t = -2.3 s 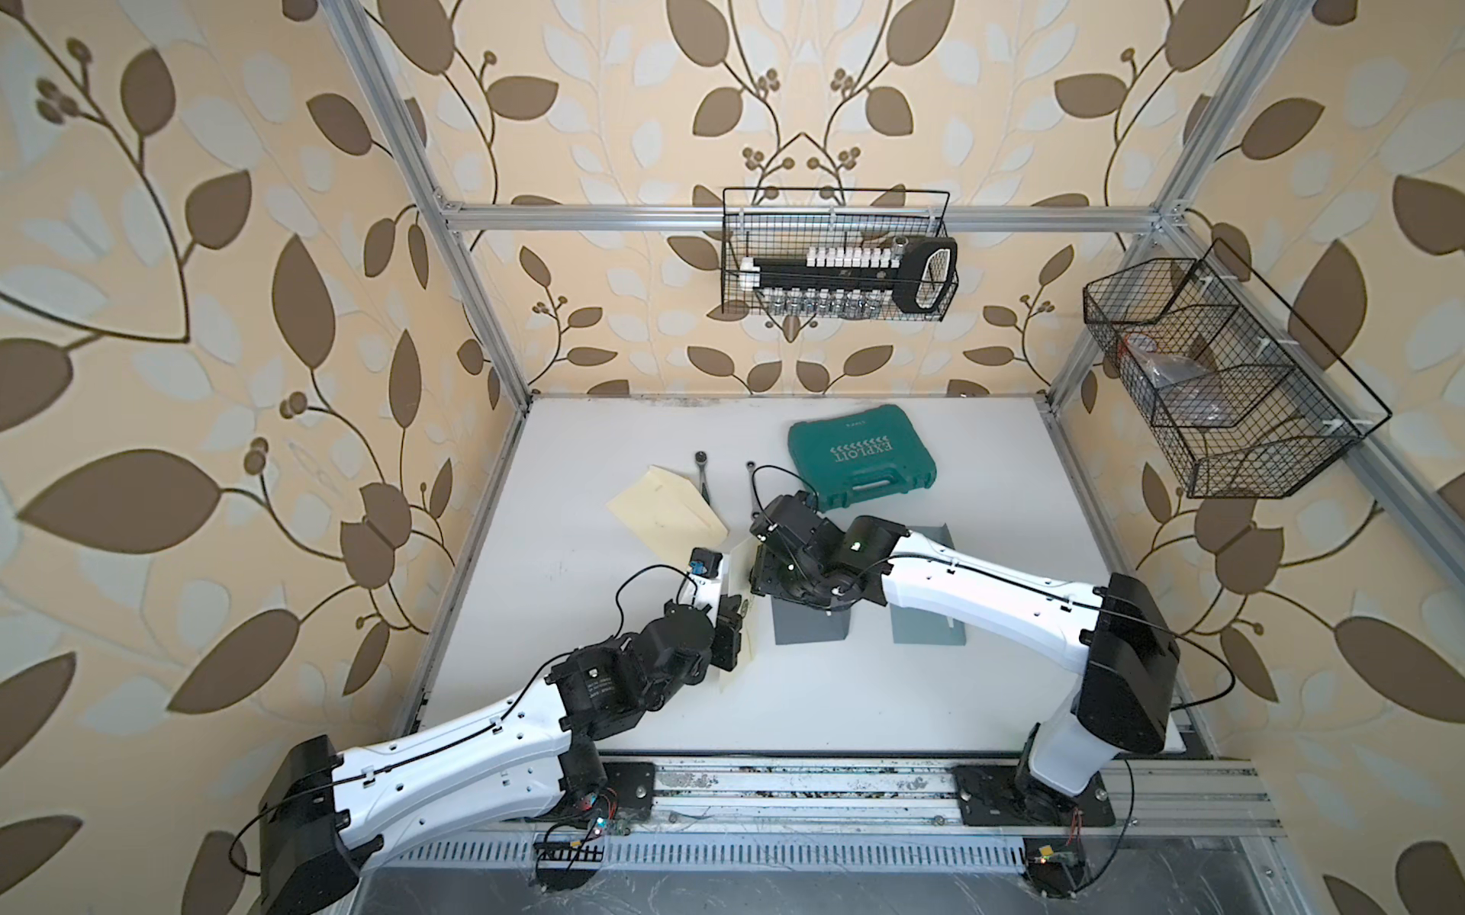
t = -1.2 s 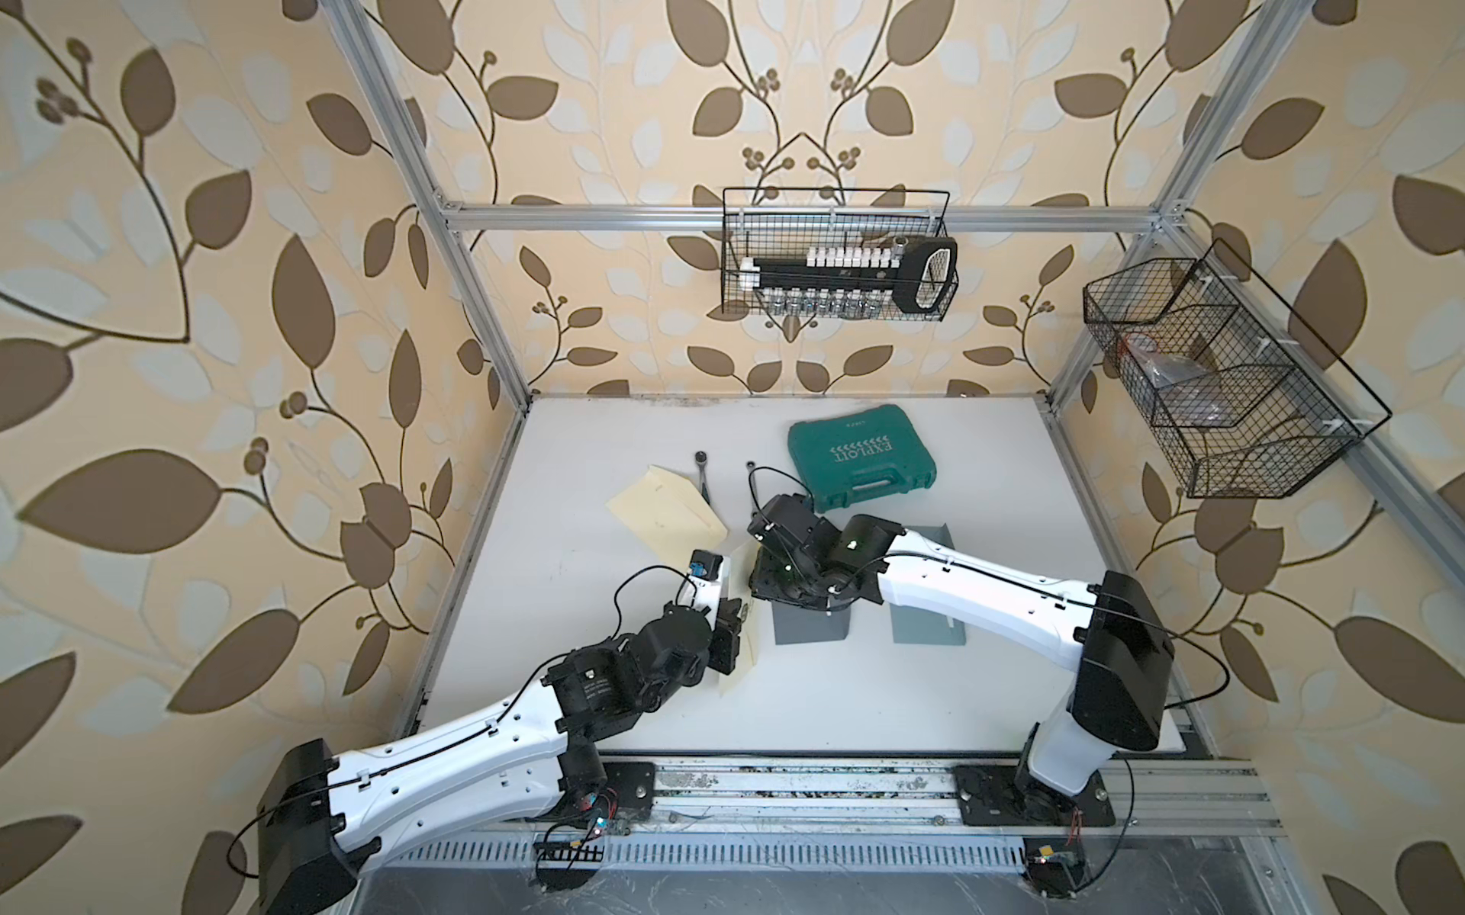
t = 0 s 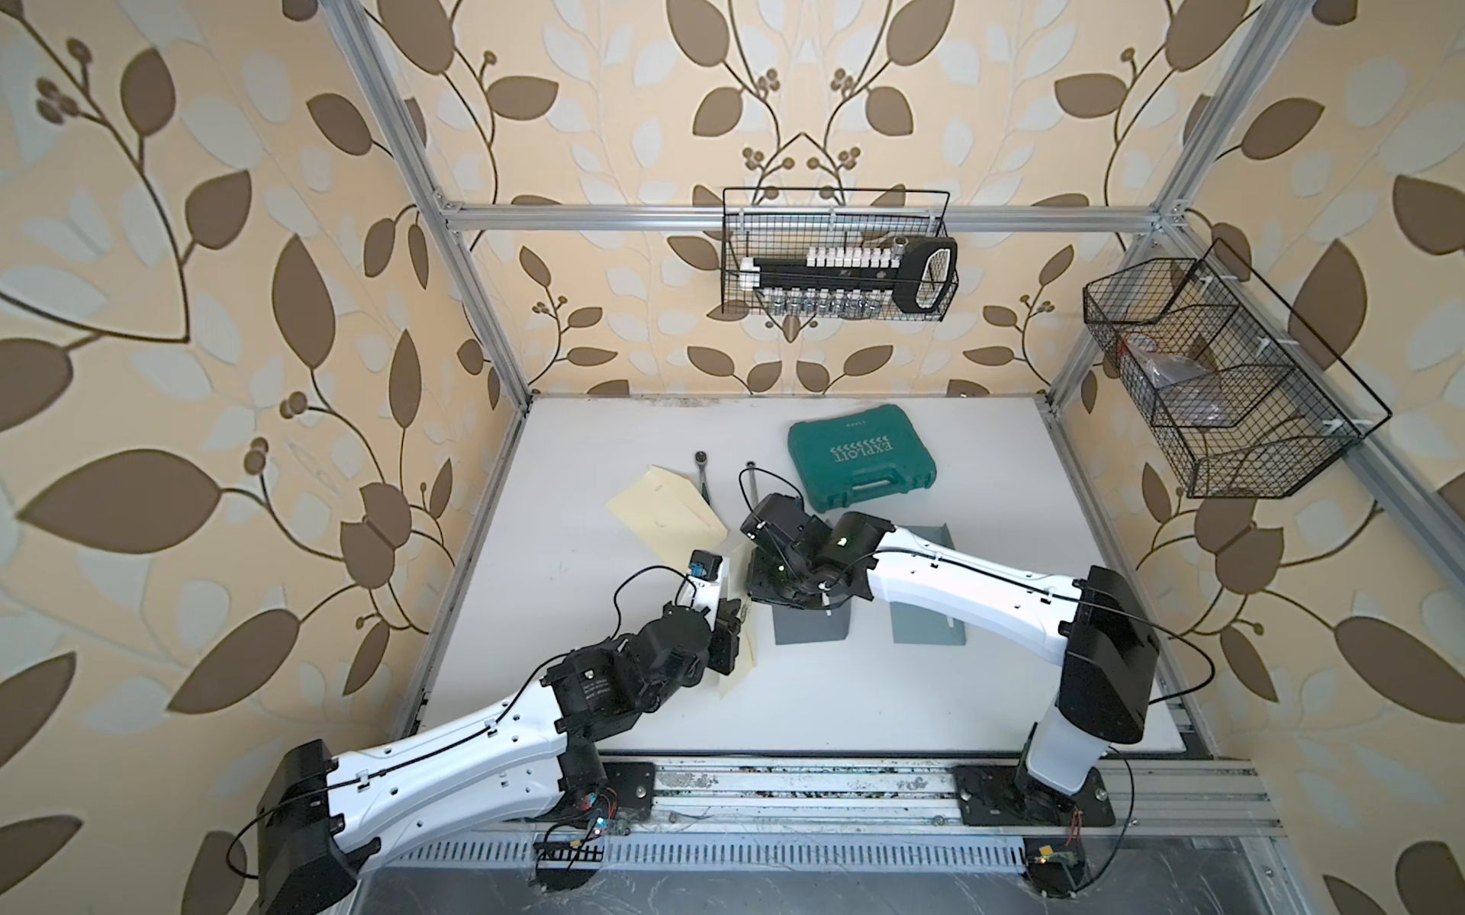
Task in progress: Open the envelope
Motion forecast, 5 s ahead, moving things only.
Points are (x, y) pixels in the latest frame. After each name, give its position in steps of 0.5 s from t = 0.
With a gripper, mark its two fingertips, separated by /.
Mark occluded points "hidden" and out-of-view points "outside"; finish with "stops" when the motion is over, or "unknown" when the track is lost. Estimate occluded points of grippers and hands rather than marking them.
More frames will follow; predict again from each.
cream envelope with seal: (735, 602) (737, 602) (737, 602) (737, 602) (737, 602) (737, 602) (737, 592) (738, 551) (742, 549) (755, 549) (761, 549)
robot's left gripper: (737, 604)/(738, 604) (738, 603)/(740, 604) (739, 603)/(740, 603) (738, 603)/(740, 603) (738, 603)/(739, 603) (736, 603)/(737, 603) (731, 602)/(733, 603) (724, 533)/(725, 533) (723, 536)/(724, 536) (737, 534)/(738, 534) (740, 532)/(741, 531)
robot's right gripper: (750, 588)/(769, 592) (751, 587)/(760, 589) (751, 586)/(756, 587) (752, 586)/(754, 587) (752, 586)/(754, 587) (756, 588)/(759, 589) (771, 584)/(783, 587) (820, 557)/(859, 553) (781, 591)/(812, 574) (773, 579)/(797, 567) (785, 561)/(799, 559)

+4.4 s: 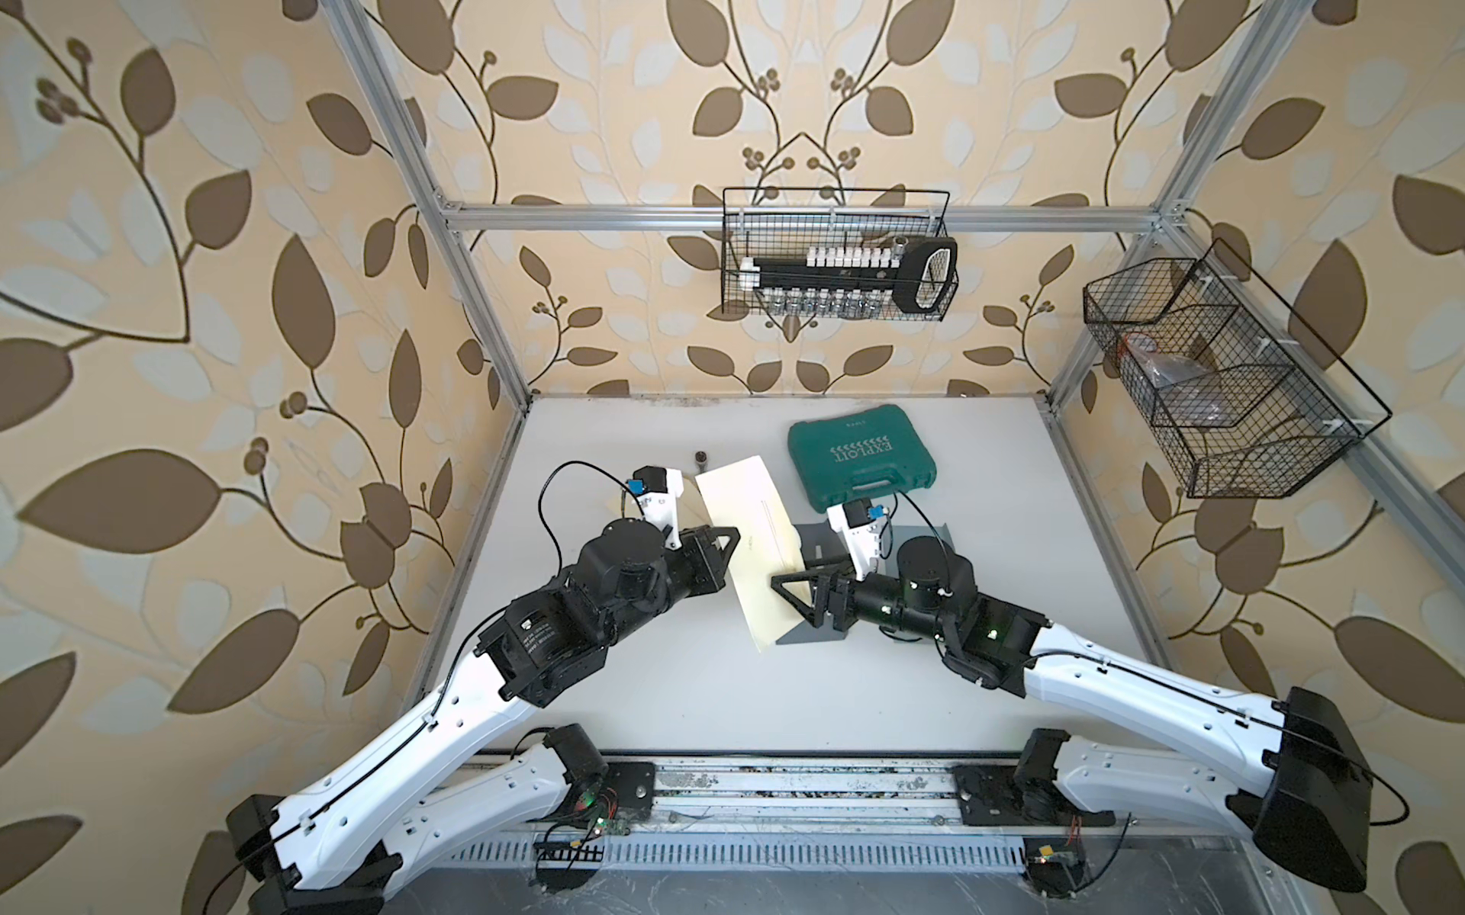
cream envelope with seal: (753, 549) (760, 549) (763, 547) (766, 547) (768, 547) (771, 547) (783, 560) (765, 590) (714, 629) (694, 659) (694, 661)
robot's left gripper: (735, 534)/(737, 534) (740, 532)/(741, 532) (740, 532)/(741, 532) (739, 533)/(740, 533) (736, 533)/(737, 532) (718, 540)/(734, 535) (672, 554)/(711, 537) (614, 562)/(659, 537) (609, 563)/(660, 539) (603, 574)/(657, 550) (603, 578)/(657, 554)
robot's right gripper: (773, 582)/(799, 568) (783, 562)/(798, 558) (788, 560)/(795, 560) (799, 554)/(802, 555) (805, 553)/(805, 553) (816, 552)/(817, 552) (820, 565)/(821, 565) (796, 588)/(797, 588) (742, 621)/(743, 621) (727, 647)/(728, 648) (728, 652)/(731, 652)

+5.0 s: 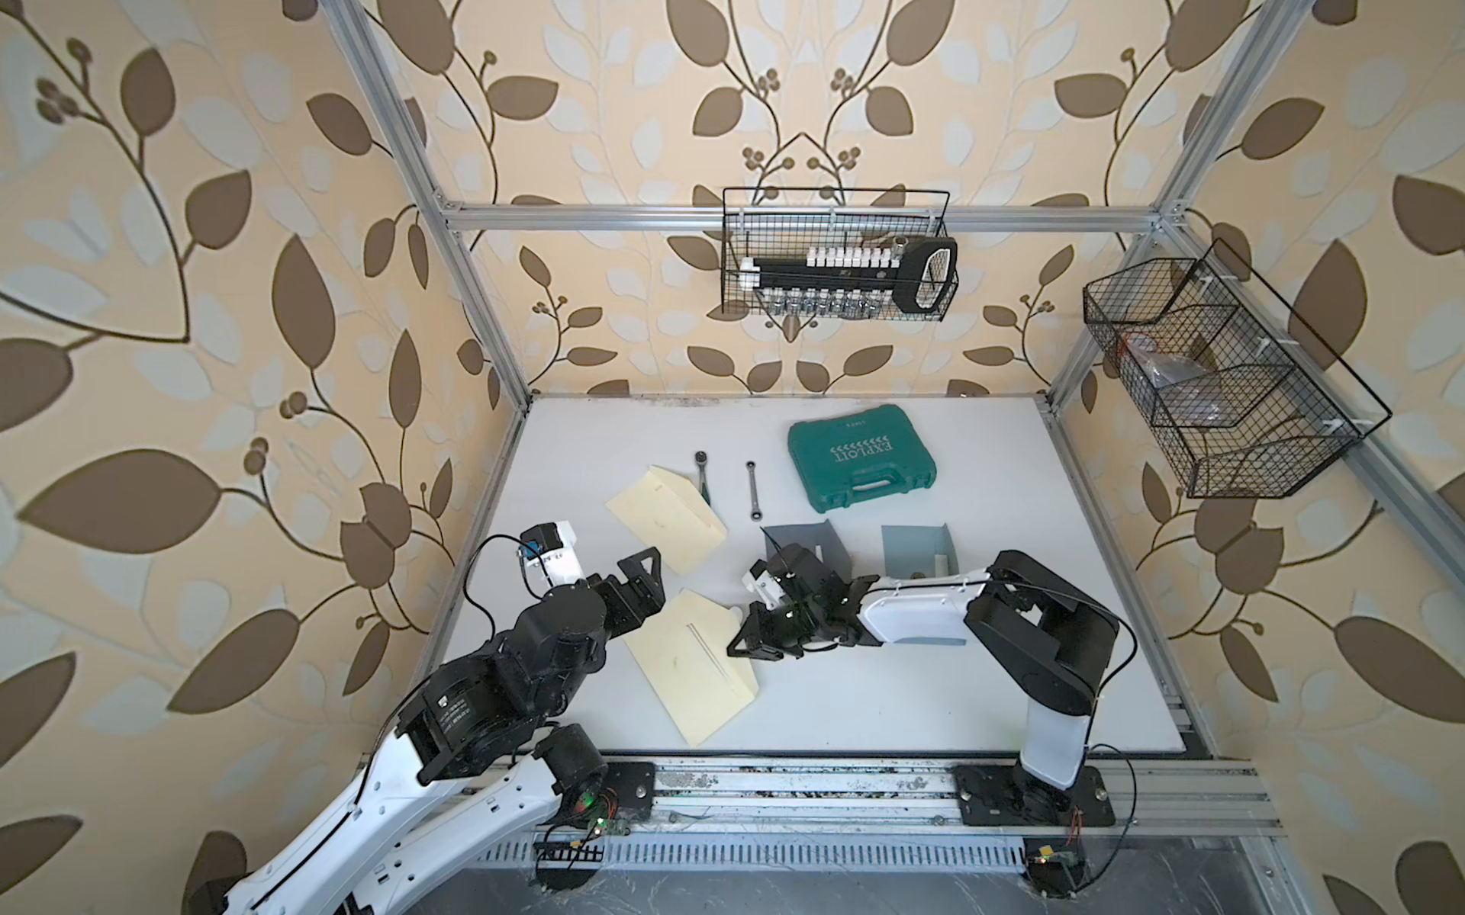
robot's left gripper: (603, 578)/(657, 554) (602, 579)/(656, 553) (605, 579)/(660, 553) (607, 579)/(662, 554) (610, 580)/(665, 554) (611, 581)/(666, 554) (622, 582)/(677, 557) (629, 576)/(689, 557) (620, 562)/(686, 549) (559, 544)/(621, 519) (561, 548)/(616, 537)
robot's right gripper: (728, 652)/(731, 652) (722, 643)/(725, 644) (722, 645)/(729, 647) (724, 647)/(733, 649) (731, 649)/(734, 650) (731, 638)/(734, 639) (739, 637)/(753, 641) (847, 552)/(886, 553) (947, 533)/(1010, 533) (986, 531)/(1047, 543) (978, 515)/(1034, 526)

